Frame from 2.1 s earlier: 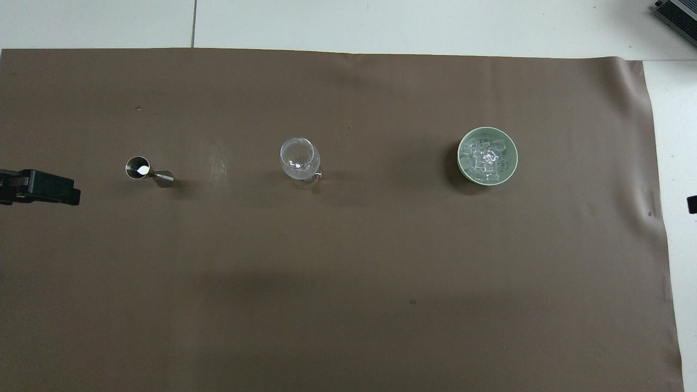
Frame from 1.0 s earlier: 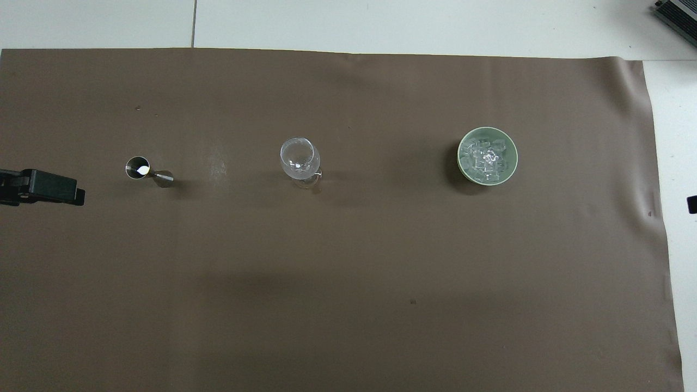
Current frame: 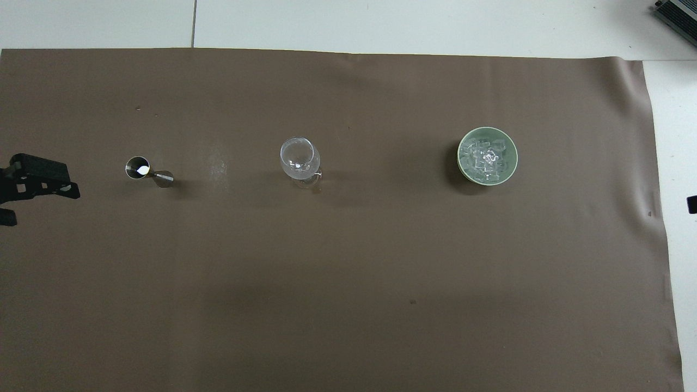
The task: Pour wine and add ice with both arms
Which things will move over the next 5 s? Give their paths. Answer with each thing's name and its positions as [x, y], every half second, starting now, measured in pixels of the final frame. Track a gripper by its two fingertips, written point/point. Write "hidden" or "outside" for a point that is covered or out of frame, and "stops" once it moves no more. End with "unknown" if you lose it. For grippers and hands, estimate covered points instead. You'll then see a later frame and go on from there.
robot's left gripper: [73, 192]/[13, 216] [68, 187]/[20, 227] [69, 192]/[35, 238] [62, 183]/[46, 234] [59, 173]/[59, 225] [65, 169]/[76, 213] [71, 169]/[88, 207] [86, 170]/[106, 204] [98, 175]/[120, 206] [97, 174]/[119, 204] [94, 171]/[117, 202]

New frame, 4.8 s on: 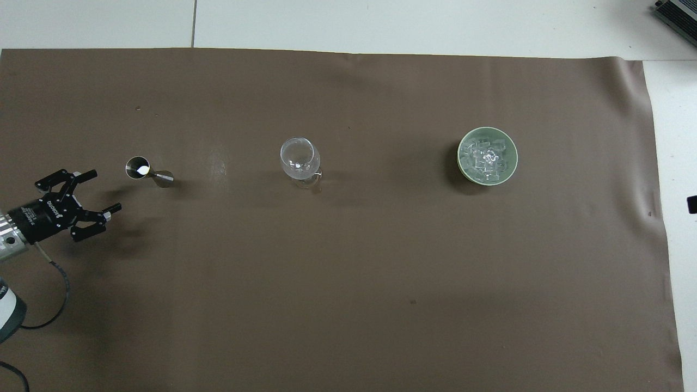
robot's left gripper: [94, 173]/[117, 203] [93, 168]/[116, 199] [88, 163]/[112, 195] [88, 156]/[113, 188] [95, 160]/[120, 190] [122, 161]/[146, 190] [130, 160]/[155, 188] [137, 160]/[161, 188] [143, 161]/[163, 184] [147, 162]/[163, 181] [149, 164]/[162, 178]

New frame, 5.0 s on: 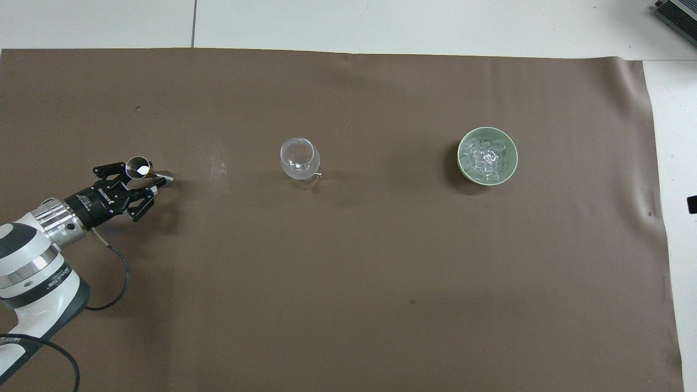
steel jigger: [150, 172] [150, 173] [149, 172] [145, 168] [142, 163] [150, 157] [172, 155] [200, 152] [233, 155] [244, 154] [247, 149]
robot's left gripper: [149, 164]/[162, 178] [153, 167]/[159, 175] [153, 168]/[159, 174] [152, 166]/[158, 173] [144, 157]/[151, 164] [153, 152]/[159, 159] [179, 148]/[185, 156] [212, 146]/[218, 154] [234, 150]/[240, 158] [247, 148]/[253, 156] [250, 141]/[257, 150]

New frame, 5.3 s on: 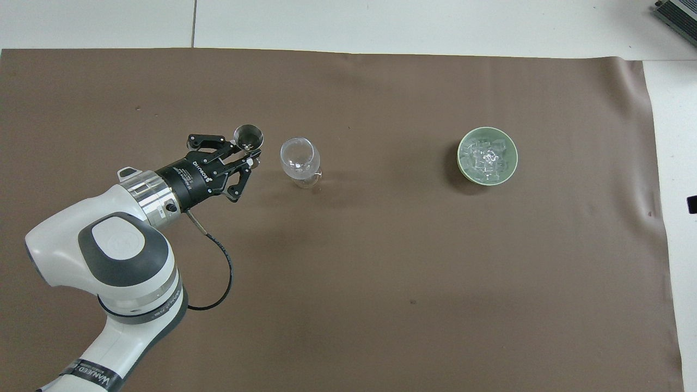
steel jigger: [248, 147] [254, 149] [257, 150] [258, 149] [255, 142] [257, 138] [261, 138] stops
robot's left gripper: [251, 142]/[258, 151] [256, 144]/[262, 153] [260, 146]/[267, 155] [258, 144]/[265, 153] [255, 135]/[262, 144] [257, 130]/[264, 140] [262, 132]/[268, 142] [264, 133]/[269, 143] [265, 133]/[269, 143] [263, 132]/[267, 142] [259, 130]/[263, 141]

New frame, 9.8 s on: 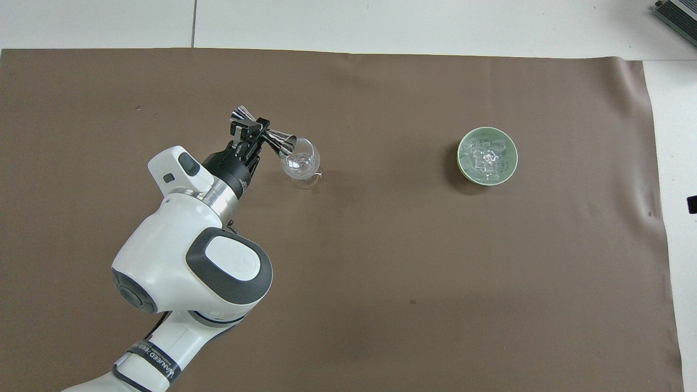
steel jigger: [265, 131] [263, 129] [263, 129] [266, 130] [268, 132] [270, 133] [270, 133] [269, 132] [267, 132] [260, 131] [246, 128]
robot's left gripper: [263, 121]/[263, 130] [261, 119]/[261, 128] [262, 119]/[261, 128] [265, 120]/[264, 129] [267, 122]/[265, 130] [269, 122]/[267, 131] [269, 122]/[267, 130] [267, 122]/[265, 130] [266, 121]/[264, 130] [259, 123]/[259, 133] [236, 114]/[238, 124]

